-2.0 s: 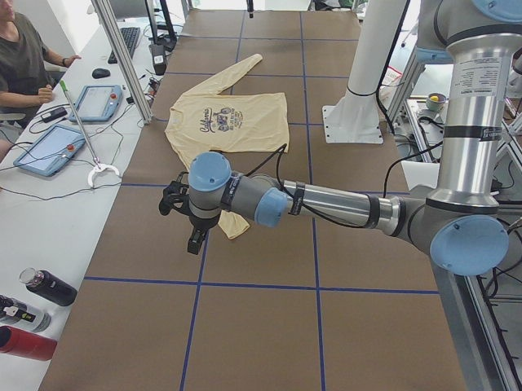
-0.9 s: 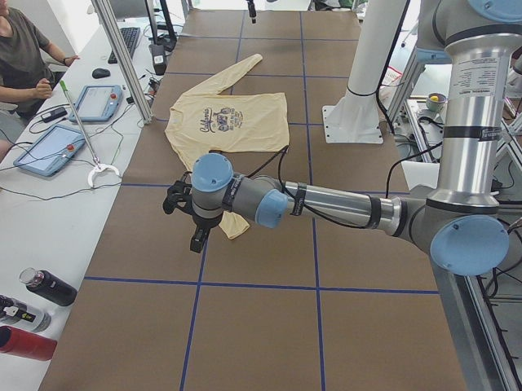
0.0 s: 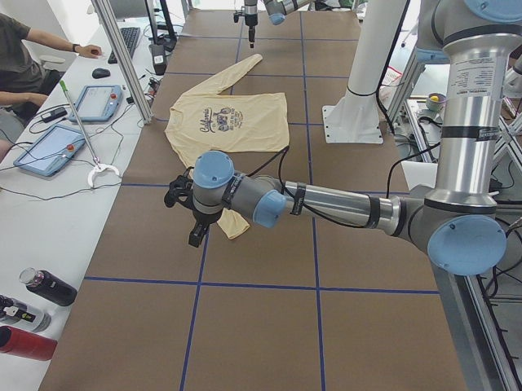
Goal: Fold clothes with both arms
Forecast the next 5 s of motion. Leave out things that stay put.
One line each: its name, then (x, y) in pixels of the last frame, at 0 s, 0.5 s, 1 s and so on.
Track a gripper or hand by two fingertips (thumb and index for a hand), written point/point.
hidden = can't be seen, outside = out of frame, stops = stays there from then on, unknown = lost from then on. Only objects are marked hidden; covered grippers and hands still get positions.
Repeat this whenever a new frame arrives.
hand on the left: (44, 96)/(47, 102) (47, 93)/(49, 99) (50, 91)/(51, 95) stops
hand on the right: (95, 57)/(102, 54) (78, 61)/(84, 59) (60, 64)/(66, 65) (56, 78)/(61, 78) (55, 85)/(60, 85) stops
robot's right gripper: (253, 48)/(253, 43) (253, 54)/(255, 50) (254, 55)/(256, 50) (255, 56)/(257, 52) (257, 57)/(258, 54) (257, 56)/(258, 56) (257, 51)/(257, 51) (241, 41)/(241, 41) (230, 51)/(230, 51) (220, 64)/(220, 64) (217, 73)/(217, 73)

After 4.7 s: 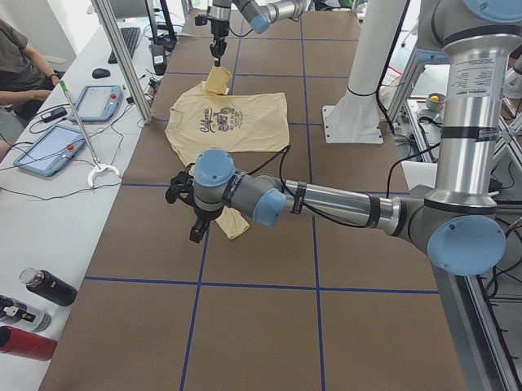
robot's left gripper: (199, 237)/(213, 212) (199, 237)/(213, 212) (199, 237)/(213, 212) (199, 237)/(213, 213) (199, 238)/(213, 214) (203, 234)/(216, 210) (217, 237)/(228, 216) (224, 245)/(234, 225) (224, 240)/(234, 223) (225, 240)/(232, 226) (227, 239)/(231, 231)
robot's right gripper: (217, 67)/(217, 67) (217, 77)/(218, 77) (232, 97)/(232, 97) (230, 105)/(230, 105) (219, 113)/(223, 108) (210, 100)/(219, 95) (222, 71)/(230, 68) (231, 53)/(238, 50) (233, 49)/(240, 45) stops

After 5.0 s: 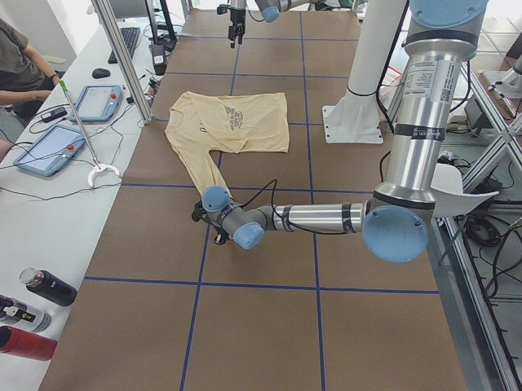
yellow long-sleeved shirt: (221, 135) (221, 134) (221, 132) (221, 131) (222, 127) (223, 123) stops
robot's left gripper: (227, 239)/(232, 231) (229, 232)/(229, 232) (221, 197)/(222, 197) (201, 134)/(201, 134) (193, 92)/(193, 92) (199, 67)/(199, 67) (201, 61)/(201, 61) (204, 58)/(204, 58) (205, 63)/(205, 55) (211, 73)/(211, 53) (222, 96)/(222, 76)
robot's right gripper: (233, 49)/(240, 45) (234, 48)/(240, 44) (235, 44)/(241, 40) (236, 39)/(241, 35) (237, 36)/(242, 31) (237, 36)/(241, 30) (236, 35)/(241, 30) (236, 35)/(241, 30) (236, 35)/(240, 30) (238, 38)/(243, 34) (250, 58)/(259, 53)

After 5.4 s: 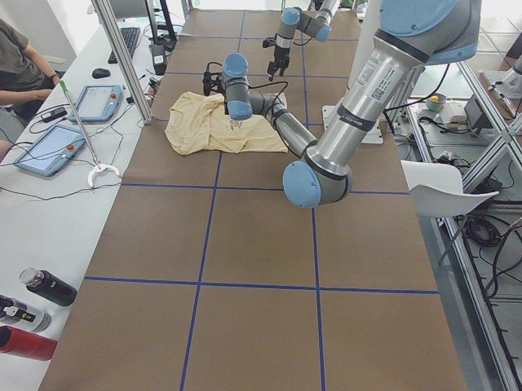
robot's left gripper: (227, 111)/(227, 91) (227, 115)/(227, 95) (227, 115)/(228, 96) (228, 116)/(228, 96) (228, 116)/(228, 97) (228, 116)/(228, 97) (229, 116)/(229, 97) (239, 124)/(236, 105) (266, 137)/(261, 121) (283, 151)/(278, 136) (288, 152)/(284, 140)
robot's right gripper: (271, 81)/(281, 77) (286, 94)/(295, 90) (282, 93)/(292, 89) (280, 94)/(289, 90) (279, 95)/(287, 92) (279, 96)/(286, 93) (282, 93)/(282, 93) (286, 88)/(286, 88) (291, 88)/(291, 88) stops

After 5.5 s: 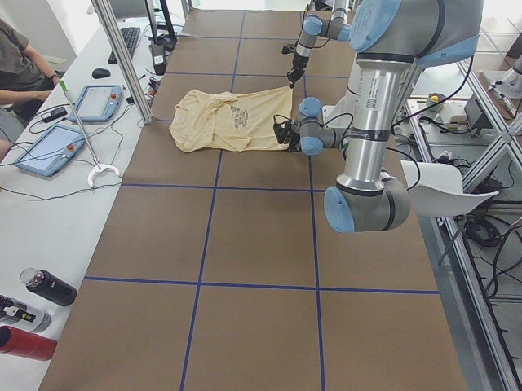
yellow long-sleeved shirt: (231, 121) (236, 119) (241, 118) (238, 119) (232, 120) (227, 120) (222, 121) stops
robot's left gripper: (288, 151)/(285, 143) (287, 146)/(287, 145) (301, 135)/(301, 135) (292, 117)/(291, 116) (257, 119)/(257, 118) (235, 125)/(235, 125) (220, 130)/(220, 129) (203, 138)/(203, 138) (196, 144)/(196, 144) (193, 146)/(193, 146) (193, 150)/(192, 145)
robot's right gripper: (291, 88)/(291, 88) (291, 87)/(291, 87) (295, 79)/(296, 79) (289, 66)/(289, 66) (259, 69)/(259, 69) (234, 65)/(234, 65) (219, 71)/(219, 71) (209, 81)/(209, 81) (207, 88)/(207, 88) (206, 90)/(206, 90) (204, 91)/(206, 90)

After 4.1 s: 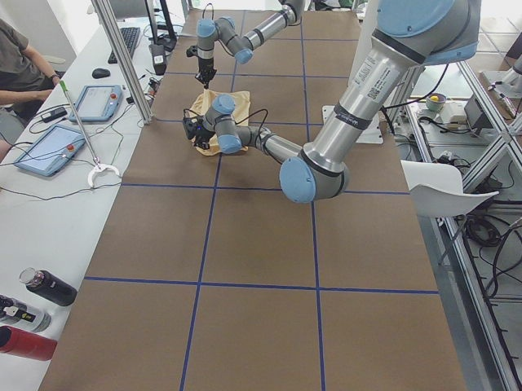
robot's left gripper: (196, 145)/(195, 144) (193, 146)/(193, 146) (194, 151)/(192, 144) (193, 146)/(191, 138) (196, 139)/(194, 131) stops
robot's right gripper: (207, 89)/(207, 89) (206, 91)/(206, 91) (203, 92)/(207, 90) (201, 85)/(212, 81) (222, 76)/(233, 74) (238, 88)/(247, 86) (246, 96)/(253, 93) (249, 97)/(251, 96) (249, 94)/(249, 94) (248, 90)/(248, 90) (256, 86)/(256, 86)

